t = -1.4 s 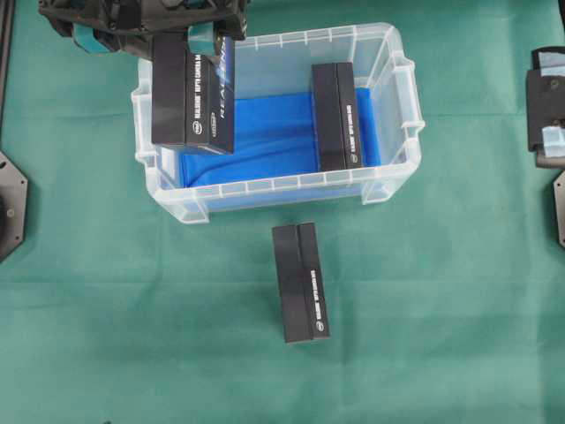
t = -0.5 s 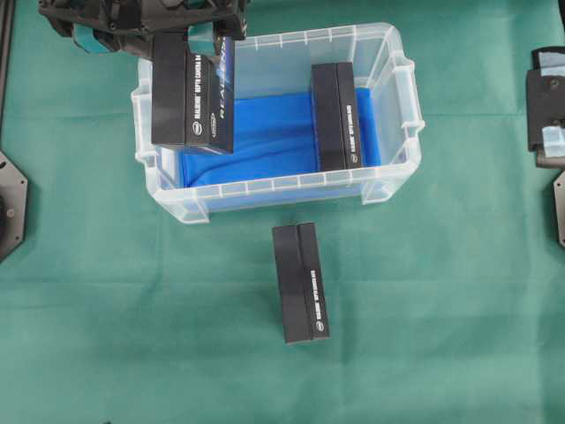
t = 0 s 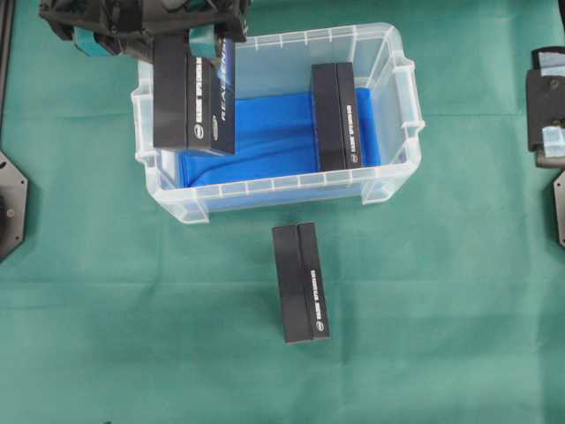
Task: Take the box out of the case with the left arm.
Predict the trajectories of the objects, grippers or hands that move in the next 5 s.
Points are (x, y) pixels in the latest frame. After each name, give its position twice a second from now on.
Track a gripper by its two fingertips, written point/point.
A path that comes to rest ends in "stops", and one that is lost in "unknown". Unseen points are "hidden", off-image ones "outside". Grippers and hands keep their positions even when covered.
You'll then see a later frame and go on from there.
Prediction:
black camera box: (193, 94) (196, 158) (199, 223) (201, 275) (212, 282) (216, 294) (213, 296) (225, 292) stops
robot's left gripper: (161, 45)/(212, 46) (167, 139)/(220, 141) (165, 224)/(219, 226) (165, 226)/(218, 228) (177, 254)/(226, 256) (196, 277)/(237, 280) (193, 279)/(232, 282) (190, 284)/(251, 291) (190, 284)/(252, 291) (166, 263)/(237, 273) (88, 256)/(157, 270)

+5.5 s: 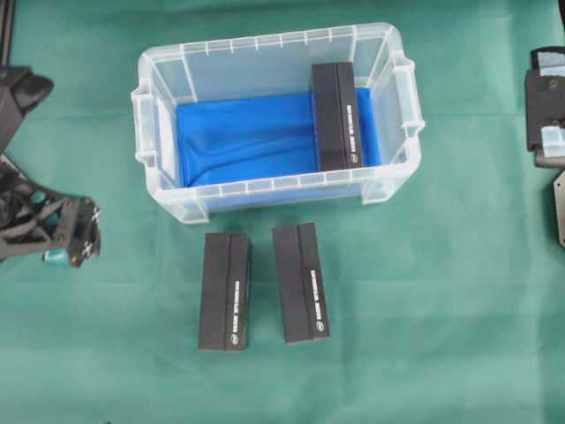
robot's left gripper: (38, 226)/(103, 234) (40, 129)/(105, 134) (28, 97)/(94, 101) (31, 98)/(97, 103) (60, 98)/(127, 106) (147, 88)/(216, 99) (263, 93)/(333, 105) (315, 106)/(384, 116) (326, 111)/(394, 121) (322, 107)/(390, 117) (321, 108)/(389, 117)

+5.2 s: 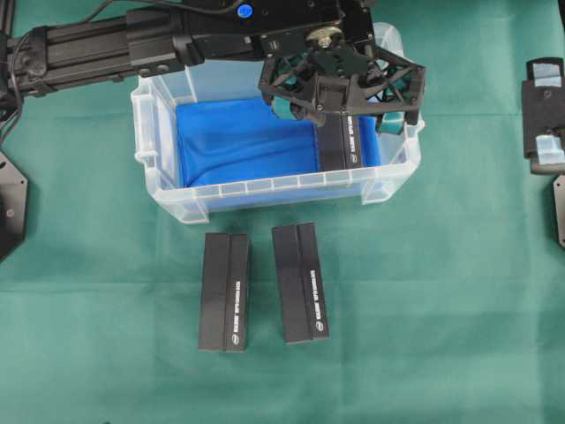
black camera box: (336, 117) (336, 117) (336, 117) (335, 117) (332, 117) (330, 118) (331, 117) (335, 114) (338, 104) (342, 94) (345, 83)
robot's left gripper: (321, 108)/(389, 117) (321, 110)/(388, 119) (317, 115)/(383, 124) (309, 109)/(370, 117) (306, 116)/(364, 122) (300, 123)/(357, 129) (318, 122)/(355, 124) (323, 119)/(361, 120) (331, 101)/(373, 102) (334, 73)/(382, 72) (329, 55)/(380, 53)

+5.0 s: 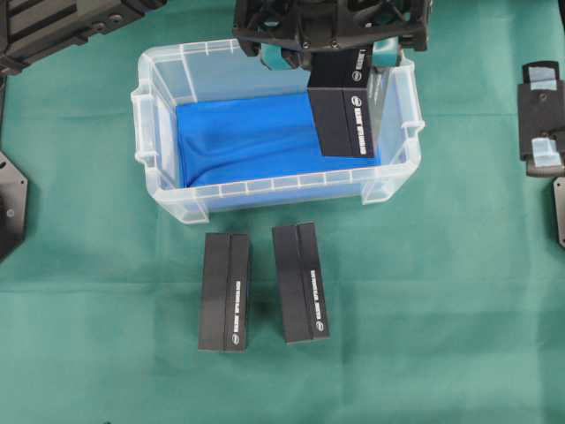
black camera box: (345, 83) (344, 83) (344, 82) (344, 80) (348, 97) (355, 167) (354, 252) (351, 288) (353, 292) (355, 297) (357, 298)
robot's left gripper: (329, 55)/(380, 53) (328, 54)/(379, 53) (328, 53)/(379, 52) (328, 51)/(378, 49) (330, 61)/(380, 59) (338, 147)/(391, 144) (328, 264)/(383, 261) (325, 278)/(379, 274) (335, 287)/(381, 283) (339, 294)/(380, 291) (340, 292)/(381, 288)

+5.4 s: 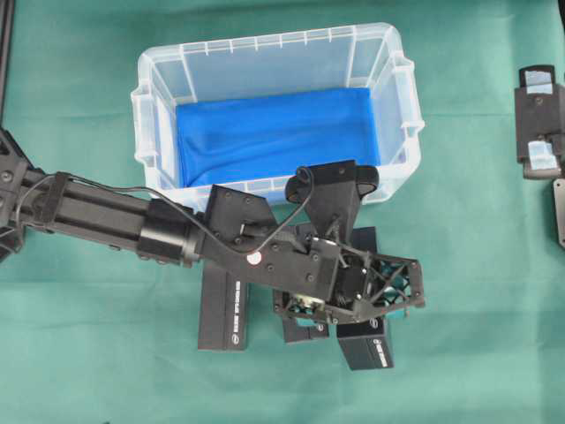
black camera box: (359, 299) (362, 305) (365, 316) stops
robot's left gripper: (348, 294)/(388, 291) (334, 295)/(397, 291) (334, 294)/(398, 291) (359, 294)/(431, 290) (349, 284)/(427, 283) (328, 278)/(405, 281) (199, 266)/(274, 274) (61, 264)/(128, 274) (9, 264)/(72, 274) (8, 236)/(72, 241) outside/(50, 144)
robot's right gripper: (550, 164)/(551, 161) (551, 164)/(551, 161) (551, 164)/(551, 161) (551, 164)/(552, 161) (551, 164)/(552, 161) (551, 164)/(552, 161) (551, 164)/(552, 161) (553, 164)/(553, 161) (563, 164)/(563, 162) stops

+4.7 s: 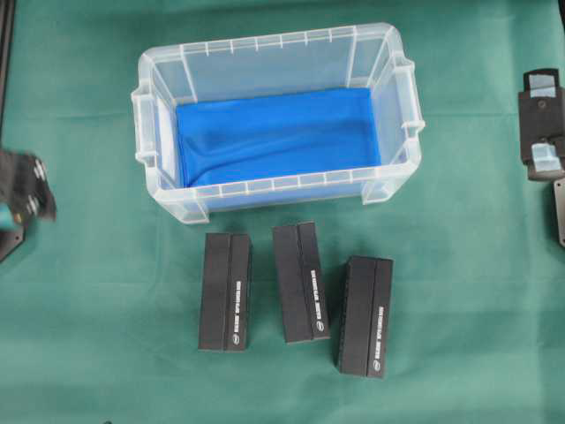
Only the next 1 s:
robot's left gripper: outside/(56, 197) outside/(50, 118) outside/(51, 109)

